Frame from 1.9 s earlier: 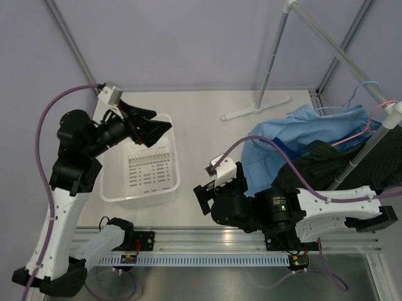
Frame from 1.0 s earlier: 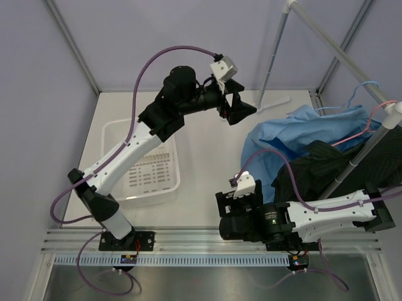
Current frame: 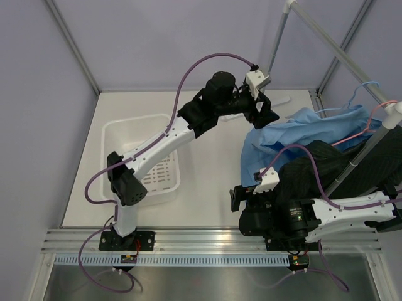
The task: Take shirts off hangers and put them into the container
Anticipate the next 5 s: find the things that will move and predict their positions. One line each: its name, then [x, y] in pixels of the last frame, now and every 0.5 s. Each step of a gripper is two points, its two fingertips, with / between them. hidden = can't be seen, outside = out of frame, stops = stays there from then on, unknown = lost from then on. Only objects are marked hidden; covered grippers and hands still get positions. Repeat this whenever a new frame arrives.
light blue shirt: [296, 143] [296, 143] [298, 140] [302, 134] [300, 127] [252, 123] [217, 135] [216, 149] [217, 157] stops
blue wire hanger: [339, 115] [339, 115] [338, 112] [339, 104] [321, 94] [252, 87] [209, 94] [209, 111] [211, 121] [213, 123] [215, 125]
robot's left gripper: [268, 99]/[279, 116] [267, 95]/[278, 116] [282, 127]/[282, 128] [284, 126]/[284, 126] [275, 118]/[275, 118] [205, 107]/[205, 107] [184, 131]/[184, 131] [183, 147]/[183, 147] [184, 151]/[184, 151] [184, 154]/[184, 154] [184, 155]/[184, 155]
robot's right gripper: [231, 190]/[255, 185] [231, 190]/[255, 185] [231, 190]/[255, 185] [232, 191]/[255, 186] [232, 191]/[255, 186] [215, 193]/[238, 182] [212, 126]/[236, 118] [210, 98]/[231, 89] [218, 98]/[218, 98] [214, 100]/[219, 98] [221, 102]/[235, 95]

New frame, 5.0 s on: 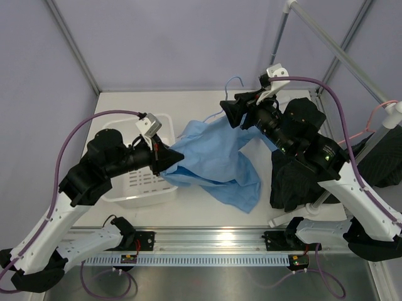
light blue shirt: [216, 157] [216, 162] [226, 161] [226, 158] [231, 151] [238, 147] [244, 146] [250, 149] [251, 160] [251, 165] [251, 165]
blue wire hanger: [215, 125] [215, 127] [226, 121] [231, 112] [241, 106] [249, 104] [257, 104] [262, 102] [260, 109] [252, 120] [249, 122]
robot's left gripper: [184, 155]/[184, 155] [183, 157]/[183, 157] [176, 154]/[185, 165] [182, 162]/[182, 162] [178, 156]/[178, 156] [184, 155]/[184, 155] [189, 155]/[189, 155] [211, 174]/[211, 174] [188, 140]/[201, 154] [190, 133]/[204, 149] [192, 136]/[204, 153]
robot's right gripper: [221, 102]/[235, 95] [223, 101]/[223, 101] [234, 90]/[234, 90] [248, 81]/[248, 81] [272, 78]/[272, 78] [278, 73]/[278, 73] [280, 80]/[280, 80] [286, 77]/[286, 77] [279, 79]/[279, 79] [263, 90]/[263, 90] [258, 92]/[258, 92]

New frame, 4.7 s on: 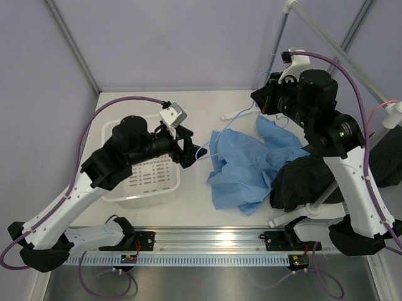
blue wire hanger: [248, 124] [249, 121] [251, 119] [252, 117] [250, 117] [252, 85] [276, 58] [291, 52] [294, 53] [292, 56] [297, 56]
robot's left gripper: [194, 134]/[207, 150] [188, 140]/[200, 156] [194, 140]/[205, 158] [212, 140]/[212, 140] [208, 139]/[208, 139] [215, 104]/[215, 104] [234, 71]/[234, 71] [252, 74]/[252, 74] [234, 79]/[248, 88] [198, 117]/[218, 125] [222, 168]/[239, 176]
robot's right gripper: [254, 94]/[254, 94] [261, 89]/[261, 89] [256, 89]/[256, 89] [256, 89]/[256, 89] [243, 95]/[269, 90] [249, 145]/[249, 145] [223, 181]/[223, 181] [228, 183]/[228, 183] [229, 182]/[231, 181] [235, 171]/[257, 164] [257, 170]/[278, 164]

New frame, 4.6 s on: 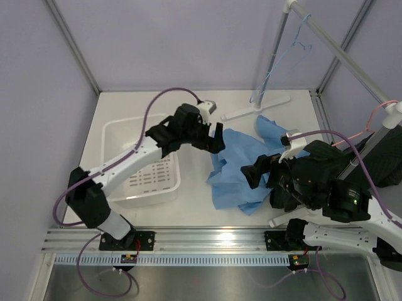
light blue shirt: [251, 165] [251, 166] [212, 135] [172, 104] [132, 73] [119, 93] [106, 114] [94, 136] [142, 153] [165, 162] [163, 166]
blue wire hanger: [290, 58] [300, 55] [297, 56] [294, 56] stops
robot's left gripper: [206, 139]/[224, 146] [226, 167]/[244, 175] [226, 170]/[229, 171] [221, 117]/[221, 117] [77, 2]/[77, 2] outside outside outside [120, 98]/[120, 98] [96, 135]/[96, 135] [97, 140]/[97, 140]
robot's right gripper: [241, 167]/[263, 160] [257, 170]/[278, 164] [254, 173]/[275, 166] [253, 174]/[274, 167] [242, 173]/[263, 165] [225, 177]/[246, 167] [215, 181]/[235, 169] [204, 184]/[223, 170] [219, 178]/[236, 164] [214, 181]/[232, 167] [202, 179]/[221, 165]

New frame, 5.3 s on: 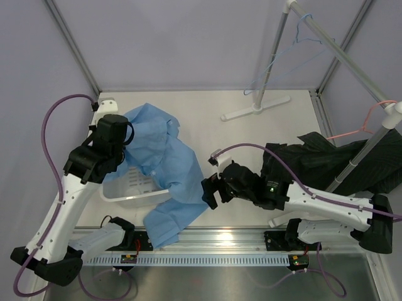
light blue shirt: [161, 168] [160, 168] [159, 168] [159, 162] [154, 149] [145, 142] [136, 139] [133, 153] [137, 157] [141, 160] [142, 160]
robot's left gripper: [107, 138]/[107, 138] [110, 138]/[110, 138] [111, 139]/[111, 139] [114, 140]/[114, 140] [110, 138]/[110, 138] [113, 145]/[113, 145] [115, 154]/[115, 154] [104, 160]/[104, 160] [117, 153]/[117, 153] [135, 147]/[135, 147] [138, 152]/[139, 152]
robot's right gripper: [203, 197]/[220, 184] [194, 198]/[211, 187] [197, 186]/[197, 186] [194, 157]/[194, 157] [127, 113]/[127, 113] [104, 107]/[104, 107] [108, 78]/[108, 78] [106, 105]/[106, 105] [135, 121]/[135, 121] [156, 150]/[157, 150] [157, 147]/[172, 136]

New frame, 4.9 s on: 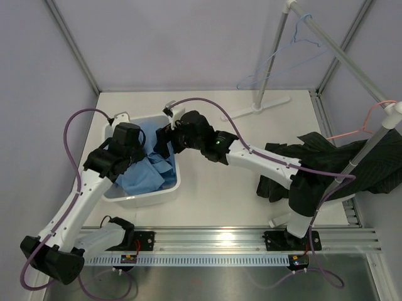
black pinstriped shirt: [332, 166] [332, 166] [332, 166] [332, 166] [332, 166] [332, 164] [319, 154] [283, 135] [252, 151] [247, 171] [246, 173]
pink wire hanger: [355, 138] [355, 138] [355, 138] [355, 138] [355, 138] [354, 133] [336, 116] [290, 95] [254, 116] [239, 139] [238, 142]
robot's left gripper: [139, 152]/[139, 151] [129, 152]/[145, 146] [173, 132]/[194, 136] [244, 125]/[262, 143] [282, 131]/[291, 155] [299, 147]/[301, 152] [300, 138]/[300, 138] [254, 105]/[254, 105] [216, 146]/[216, 146] [205, 168]/[206, 168] [203, 171]/[203, 171]
robot's right gripper: [155, 149]/[170, 138] [198, 139]/[218, 124] [214, 201]/[214, 201] [222, 213]/[222, 213] [224, 213]/[224, 213] [224, 213]/[224, 213] [224, 214]/[224, 214] [222, 210]/[227, 206] [236, 168]/[245, 163] [238, 121]/[251, 116] [240, 122]/[251, 118]

